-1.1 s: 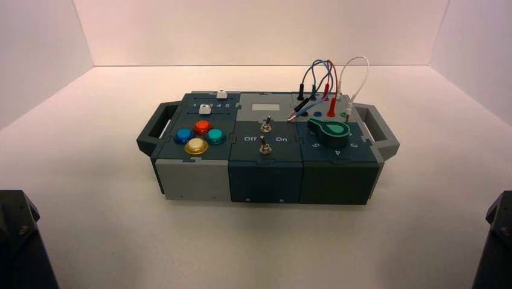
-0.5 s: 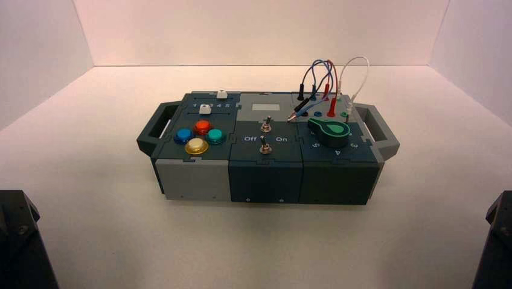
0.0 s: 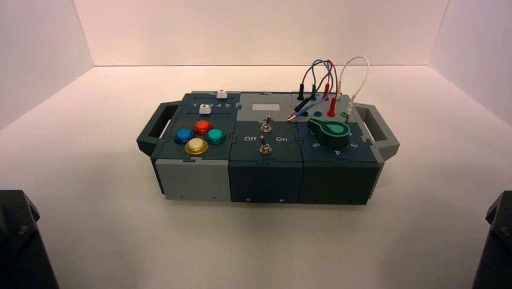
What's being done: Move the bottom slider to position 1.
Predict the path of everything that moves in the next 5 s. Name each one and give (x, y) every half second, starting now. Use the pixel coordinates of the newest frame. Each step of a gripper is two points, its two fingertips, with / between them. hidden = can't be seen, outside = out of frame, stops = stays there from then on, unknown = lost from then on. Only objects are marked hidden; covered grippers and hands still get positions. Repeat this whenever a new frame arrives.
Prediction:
robot's left gripper: outside outside (100, 34)/(100, 34) (116, 64)/(116, 64) (127, 62)/(127, 62) (134, 62)/(134, 62) (134, 69)/(134, 69) (135, 71)/(135, 71) (135, 71)/(135, 71) stops
robot's right gripper: outside (489, 1)/(489, 1) outside (432, 10)/(432, 10) (348, 19)/(349, 20) (274, 49)/(275, 49) (243, 91)/(244, 91) (236, 97)/(236, 97) (214, 104)/(214, 104) (210, 105)/(210, 105) (196, 112)/(197, 112)

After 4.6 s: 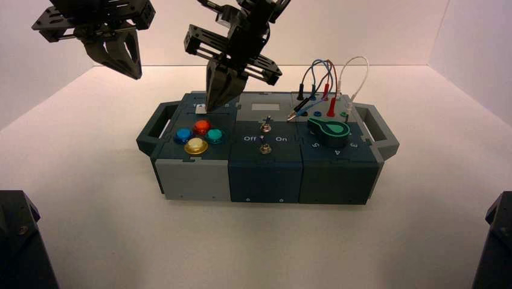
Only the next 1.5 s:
robot's right gripper: (208, 106)/(208, 106) (193, 111)/(194, 111) (191, 112)/(191, 112) (195, 113)/(195, 113)

